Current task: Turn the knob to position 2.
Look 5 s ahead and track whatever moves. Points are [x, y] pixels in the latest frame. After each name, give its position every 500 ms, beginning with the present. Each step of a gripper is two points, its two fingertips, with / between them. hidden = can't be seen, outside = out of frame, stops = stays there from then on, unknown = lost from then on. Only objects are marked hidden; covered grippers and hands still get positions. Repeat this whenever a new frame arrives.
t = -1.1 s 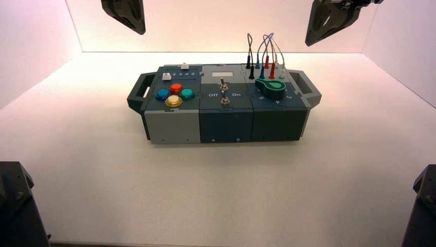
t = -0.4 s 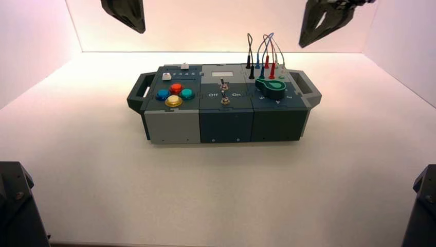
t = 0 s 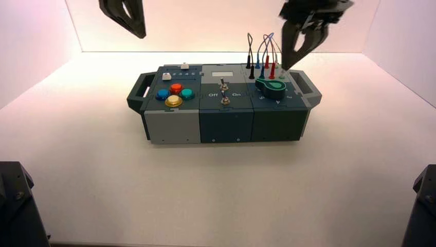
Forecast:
robot's left gripper: [133, 31]/[133, 31] [150, 21]/[150, 21] stops
robot's right gripper: [284, 63]/[285, 63] [259, 68]/[259, 68] [252, 82]/[252, 81] [249, 86]/[249, 86] [248, 85]/[248, 85] [251, 85]/[251, 85] [259, 82]/[259, 82] [265, 82]/[265, 82] [269, 83]/[269, 83] [265, 70]/[265, 70] [298, 71]/[298, 71]

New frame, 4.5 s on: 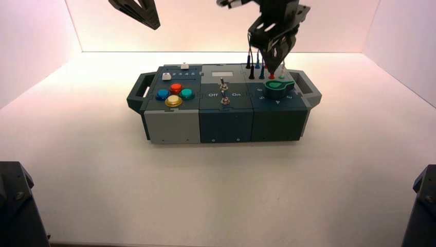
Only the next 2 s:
robot's right gripper: [265, 70]/[265, 70] [298, 71]/[298, 71] [296, 83]/[296, 83] [290, 84]/[290, 84] [294, 66]/[295, 66]

